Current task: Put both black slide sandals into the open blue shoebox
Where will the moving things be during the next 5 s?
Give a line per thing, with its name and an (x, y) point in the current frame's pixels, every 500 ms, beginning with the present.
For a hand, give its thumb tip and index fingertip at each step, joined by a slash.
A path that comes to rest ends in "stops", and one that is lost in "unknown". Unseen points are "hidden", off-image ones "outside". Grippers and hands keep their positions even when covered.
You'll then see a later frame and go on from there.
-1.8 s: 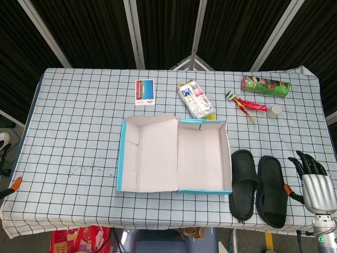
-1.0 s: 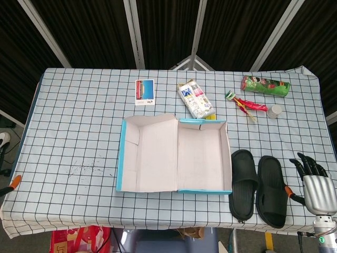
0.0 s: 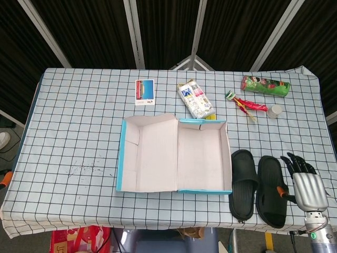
black slide sandal: (243, 185) (243, 185) (243, 185) (243, 184) (240, 191) (252, 179) (256, 164) (235, 160) (217, 160) (213, 160) (208, 159)
right robot hand: (278, 187)/(281, 157) (264, 190)/(265, 156) (249, 191)/(246, 159) (240, 185)/(236, 155) (240, 180)/(235, 162) (254, 166)/(249, 146) (260, 150)/(255, 126) (243, 147)/(237, 123) (227, 149)/(222, 125) (223, 152)/(220, 128) (217, 151)/(214, 129)
left robot hand: (11, 172)/(0, 149) (17, 172)/(0, 147) (19, 169)/(0, 145) (22, 169)/(1, 144) (18, 168)/(0, 144) (16, 168)/(0, 144) (17, 169)/(0, 144) (15, 168)/(0, 144) (13, 167)/(0, 143) stops

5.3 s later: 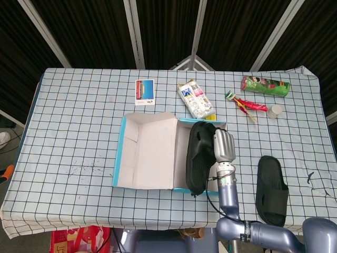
black slide sandal: (201, 158) (193, 157) (188, 156) (188, 157) (189, 159) (192, 160) stops
right robot hand: (210, 149)/(207, 127) (201, 148)/(197, 126) (196, 147)/(191, 125) (195, 148)/(190, 127) (195, 150)/(190, 130) (196, 151)/(192, 132) (196, 153)/(191, 134) (195, 154)/(190, 134) (194, 153)/(190, 131) (195, 154)/(192, 131) (206, 147)/(205, 125)
left robot hand: (12, 166)/(0, 142) (12, 165)/(0, 142) (11, 165)/(0, 142) (10, 165)/(0, 142) (10, 165)/(0, 142) (9, 166)/(0, 142) (9, 166)/(0, 142) (9, 166)/(0, 142) (9, 166)/(0, 142) (9, 166)/(0, 142) (5, 165)/(0, 142)

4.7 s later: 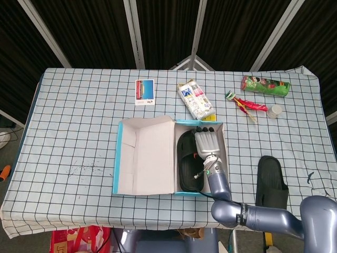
black slide sandal: (272, 192) (272, 192) (272, 192) (272, 192) (272, 192) (272, 192) (272, 192) (272, 192) (272, 192) (272, 192) (279, 186)
right robot hand: (195, 155)/(193, 131) (214, 142)/(213, 121) (284, 155)/(290, 126) (290, 185)/(296, 157) (290, 208)/(295, 180) (282, 219)/(287, 188) (278, 222)/(283, 188) (275, 218)/(281, 186) (273, 216)/(279, 186) (273, 213)/(279, 188) (279, 207)/(286, 183)
left robot hand: (9, 166)/(0, 142) (2, 165)/(0, 142) stops

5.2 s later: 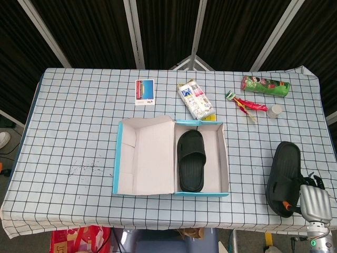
black slide sandal: (285, 180) (273, 157) (230, 141) (216, 147) (216, 156) (212, 157) (210, 155) (207, 155) (207, 155) (207, 157) (207, 159)
right robot hand: (284, 202)/(292, 178) (275, 180)/(285, 154) (235, 158)/(242, 134) (221, 162)/(228, 137) (220, 170)/(228, 146) (216, 170)/(223, 148) (213, 167)/(220, 146) (210, 167)/(218, 146) (209, 166)/(217, 145) (209, 167)/(217, 147) (209, 171)/(217, 149)

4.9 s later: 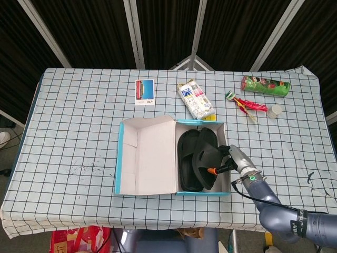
open blue shoebox: (173, 157) (173, 157) (174, 158) (174, 157) (175, 157) (175, 157) (175, 158) (175, 160) (175, 160) (176, 160) (179, 161)
right robot hand: (209, 170)/(217, 149) (209, 172)/(217, 150) (208, 175)/(215, 152) (207, 175)/(214, 152) (208, 176)/(215, 152) (208, 177)/(214, 153) (207, 178)/(213, 154) (207, 181)/(212, 154) (208, 184)/(213, 152) (210, 184)/(212, 151) (213, 184)/(215, 149)

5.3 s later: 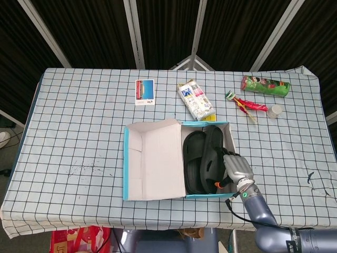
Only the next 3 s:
right robot hand: (215, 184)/(217, 148) (217, 183)/(220, 146) (212, 171)/(215, 142) (205, 154)/(206, 143) (203, 159)/(204, 149) (204, 160)/(205, 149) (209, 158)/(211, 136)

